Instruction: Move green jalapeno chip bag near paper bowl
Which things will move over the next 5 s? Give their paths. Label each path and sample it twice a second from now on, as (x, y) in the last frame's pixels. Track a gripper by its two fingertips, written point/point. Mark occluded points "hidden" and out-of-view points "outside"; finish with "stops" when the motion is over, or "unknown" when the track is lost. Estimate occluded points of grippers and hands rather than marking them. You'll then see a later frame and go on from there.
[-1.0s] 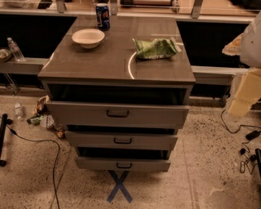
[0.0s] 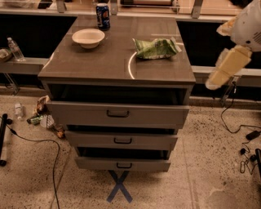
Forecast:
green jalapeno chip bag: (156, 49) (156, 49) (156, 49) (156, 49) (156, 49) (156, 49) (156, 49) (153, 48) (147, 47) (135, 44) (125, 43)
robot gripper with yellow fingers: (211, 87)/(212, 75) (198, 73)/(200, 65) (194, 69)/(196, 60) (180, 58)/(183, 53) (171, 50)/(174, 46) (164, 48)/(167, 44) (161, 51)/(163, 45) (162, 50)/(163, 45) (160, 44)/(161, 41) (148, 36)/(149, 33) (137, 33)/(138, 30)

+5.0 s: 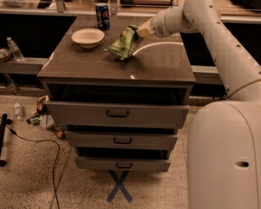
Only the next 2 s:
green jalapeno chip bag: (125, 43) (118, 41) (111, 40) (108, 43) (113, 49)
robot gripper with yellow fingers: (137, 33)/(138, 30) (129, 31)/(130, 28) (122, 29)/(123, 27) (116, 32)/(117, 29) (112, 40)/(111, 36)

